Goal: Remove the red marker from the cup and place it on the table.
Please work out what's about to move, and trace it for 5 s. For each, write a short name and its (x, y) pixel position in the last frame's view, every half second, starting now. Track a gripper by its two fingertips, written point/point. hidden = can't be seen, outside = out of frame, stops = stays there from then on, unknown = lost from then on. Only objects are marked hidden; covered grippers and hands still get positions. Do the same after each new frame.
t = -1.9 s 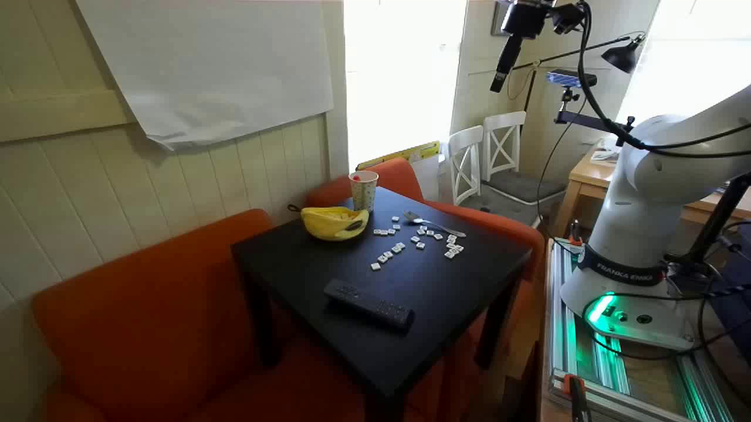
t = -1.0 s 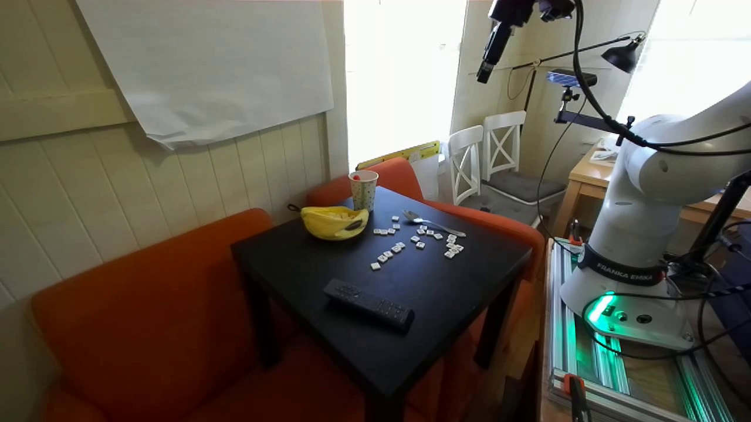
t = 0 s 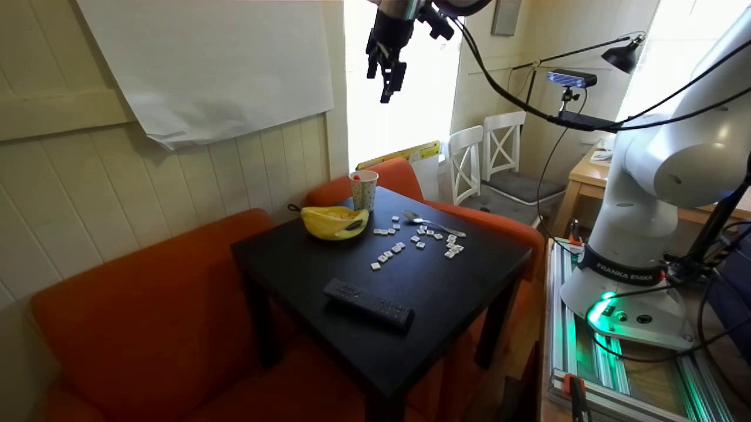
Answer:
gripper: (370, 79)/(383, 102) (355, 121)/(377, 140) (355, 121)/(376, 140) (354, 128)/(376, 146) (348, 142)/(369, 159) (343, 151)/(363, 167) (344, 160)/(361, 173) (350, 161)/(364, 173) (351, 164)/(363, 173) (354, 170)/(364, 178) (354, 173)/(362, 178)

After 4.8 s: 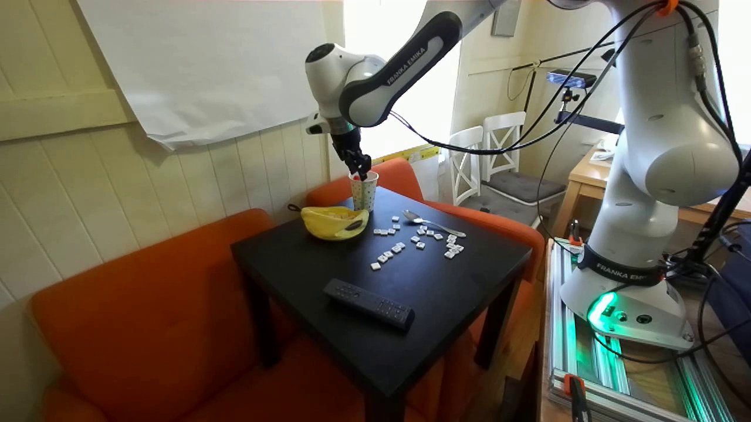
red marker: (361, 192) (361, 192) (361, 192) (361, 191) (359, 182) (363, 152) (363, 155) (363, 160) (353, 169) (351, 182) (367, 204)
gripper: (354, 172)/(364, 179) (355, 173)/(360, 176) (353, 174)/(359, 177) (353, 175)/(357, 177) (353, 162)/(356, 165) (360, 134)/(363, 137) (361, 123)/(365, 125) (360, 138)/(366, 140) (347, 155)/(354, 157) (345, 164)/(351, 166) (358, 187)/(365, 189)

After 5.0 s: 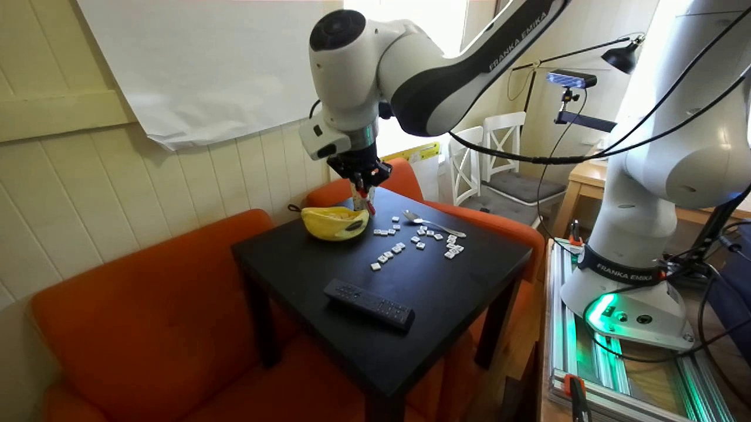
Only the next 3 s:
red marker: (367, 204) (366, 219) (359, 224) (355, 228) (347, 237) (345, 242) (345, 245)
gripper: (358, 187)/(365, 189) (357, 206)/(363, 208) (347, 210)/(353, 212) (346, 219)/(351, 221) (332, 234)/(338, 236) (327, 247)/(334, 249) (304, 210)/(330, 221)

